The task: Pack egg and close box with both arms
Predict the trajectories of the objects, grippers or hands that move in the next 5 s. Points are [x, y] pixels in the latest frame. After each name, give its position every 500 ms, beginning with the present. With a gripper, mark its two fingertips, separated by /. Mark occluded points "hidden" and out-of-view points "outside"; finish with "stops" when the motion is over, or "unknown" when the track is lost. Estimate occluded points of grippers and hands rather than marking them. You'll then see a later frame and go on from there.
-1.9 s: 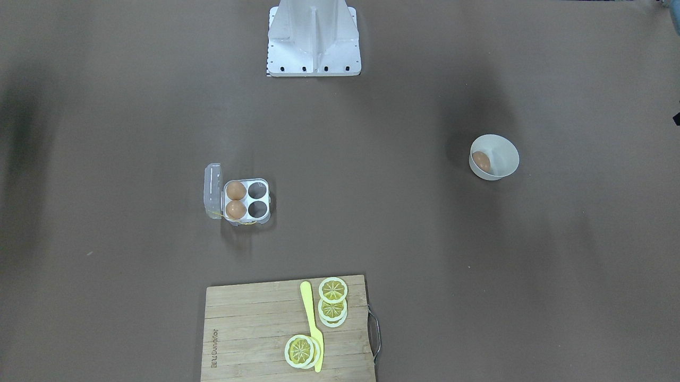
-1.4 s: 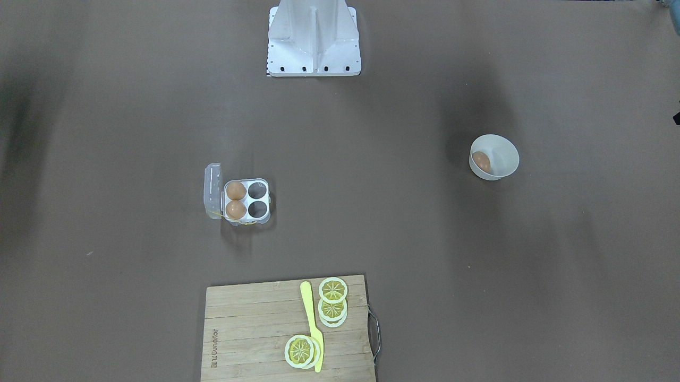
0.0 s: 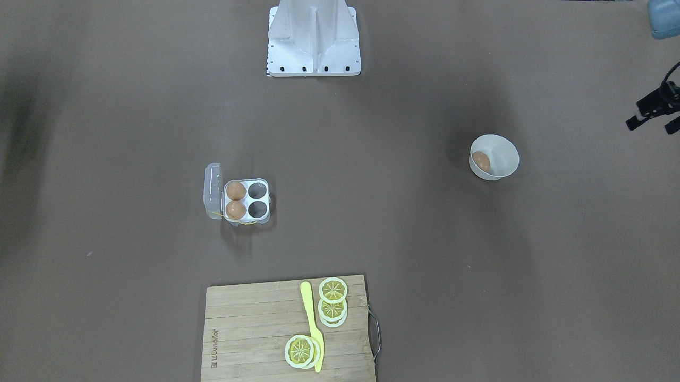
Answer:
robot's left gripper: [664, 132]/[628, 128] [575, 132]/[541, 134] [535, 138]/[503, 143] [511, 141]/[486, 145] [506, 149]/[483, 153] [499, 150]/[478, 153] [497, 152]/[477, 155] [497, 155]/[476, 158] [496, 156]/[476, 159] [494, 159]/[473, 162] [491, 159]/[472, 162]

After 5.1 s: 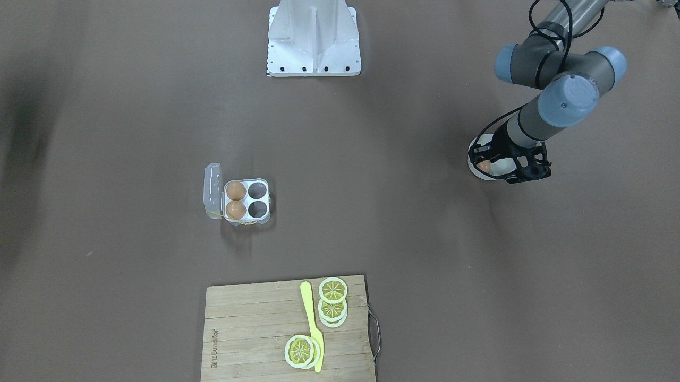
brown egg: [484, 167] [483, 164] [478, 162] [432, 163] [385, 164] [342, 166] [305, 171] [268, 177] [261, 180] [257, 184] [254, 186]
robot's left gripper: [491, 159]/[472, 162] [486, 159]/[470, 160] [491, 156]/[475, 156] [472, 158]/[455, 155] [409, 160]/[392, 151] [344, 163]/[329, 150] [302, 167]/[288, 155] [276, 179]/[261, 168] [272, 182]/[257, 173] [267, 186]/[252, 176] [264, 187]/[249, 178]

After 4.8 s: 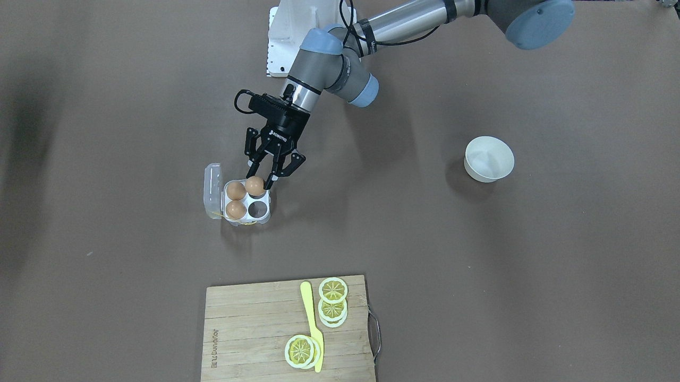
robot's left gripper: [265, 187]/[251, 178] [263, 187]/[249, 178] [263, 186]/[249, 177] [261, 185]/[247, 176] [261, 184]/[238, 169] [246, 168]/[216, 147] [281, 161]/[246, 138] [369, 185]/[327, 168] [518, 190]/[474, 185] [616, 172]/[570, 170] [644, 158]/[599, 157]
robot's right gripper: outside outside outside outside outside outside outside outside outside outside [50, 190]/[28, 193]

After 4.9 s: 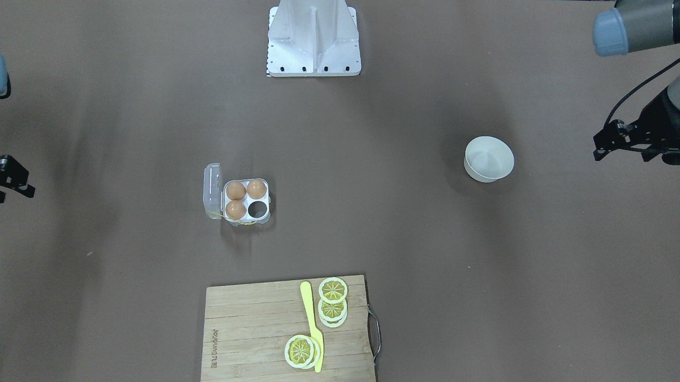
robot's left gripper: [643, 159]/[597, 158] [646, 155]/[602, 154] [646, 155]/[602, 155] [647, 156]/[603, 155] [647, 156]/[603, 155] [651, 155]/[606, 155] [667, 155]/[621, 154] outside/[643, 146] outside/[670, 141] stops
robot's right gripper: [37, 192]/[9, 197] [113, 181]/[113, 181] [196, 168]/[196, 168] [243, 160]/[243, 160] [225, 166]/[225, 166] [111, 192]/[111, 192] outside outside outside outside outside

